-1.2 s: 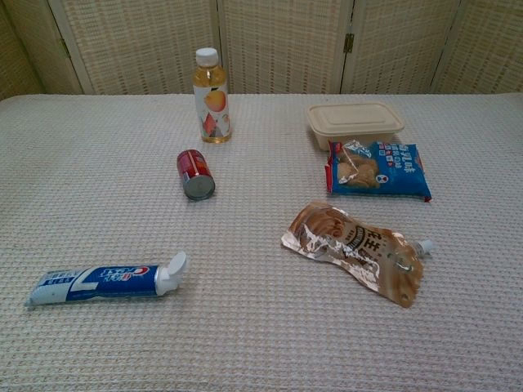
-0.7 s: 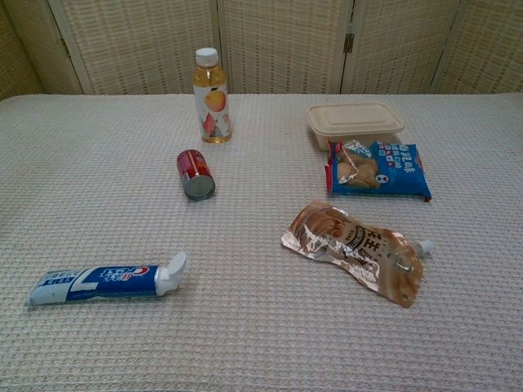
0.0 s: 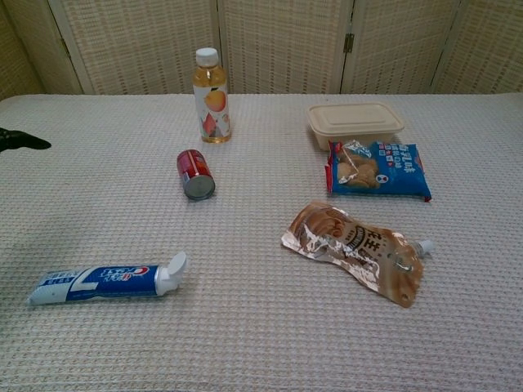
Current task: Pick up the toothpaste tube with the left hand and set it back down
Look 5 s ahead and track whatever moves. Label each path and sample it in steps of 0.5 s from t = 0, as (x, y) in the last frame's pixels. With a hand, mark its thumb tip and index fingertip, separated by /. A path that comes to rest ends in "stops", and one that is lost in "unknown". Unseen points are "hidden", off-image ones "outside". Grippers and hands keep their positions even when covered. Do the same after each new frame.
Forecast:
blue and white toothpaste tube: (108, 282) (108, 282) (110, 280) (112, 280) (112, 280) (112, 276) (110, 259) (124, 219) (166, 184) (202, 171) (211, 171)
left robot hand: (0, 243)/(51, 145) (49, 290)/(119, 196) (70, 294)/(133, 210) (83, 286)/(125, 234) (93, 290)/(119, 259) (98, 289)/(114, 263) (102, 271)/(109, 248) (117, 232)/(120, 209) (156, 199)/(161, 173) (190, 187)/(194, 159) (200, 186)/(202, 160)
right robot hand: outside outside outside outside outside outside outside outside (467, 145)/(387, 24) (365, 176)/(260, 50) (346, 200)/(238, 79)

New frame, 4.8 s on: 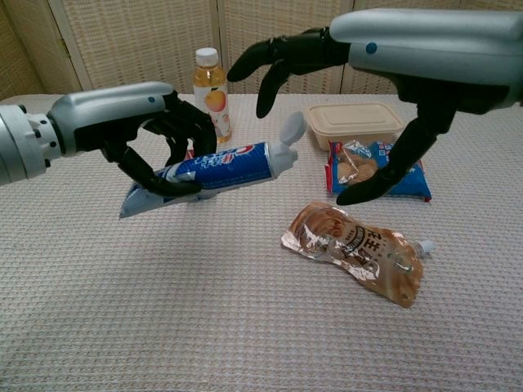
blue and white toothpaste tube: (214, 172) (207, 169) (213, 161) (230, 144) (241, 128) (248, 117) (248, 122) (246, 105) (228, 130) (177, 188) (169, 228)
left robot hand: (202, 187)/(204, 161) (196, 185)/(199, 158) (202, 176)/(203, 148) (216, 165)/(215, 134) (232, 151)/(228, 119) (239, 144)/(234, 109) (238, 147)/(234, 112) (243, 136)/(235, 96) (221, 157)/(215, 121) (171, 202)/(181, 175) (127, 200)/(154, 151)
right robot hand: (337, 201)/(228, 78) (359, 198)/(254, 80) (359, 197)/(262, 76) (326, 154)/(245, 0) (261, 93)/(217, 0) (245, 75)/(208, 0) (241, 62)/(203, 4) (235, 33)/(201, 1) (424, 5)/(393, 0) (425, 3)/(396, 0) (457, 53)/(429, 0)

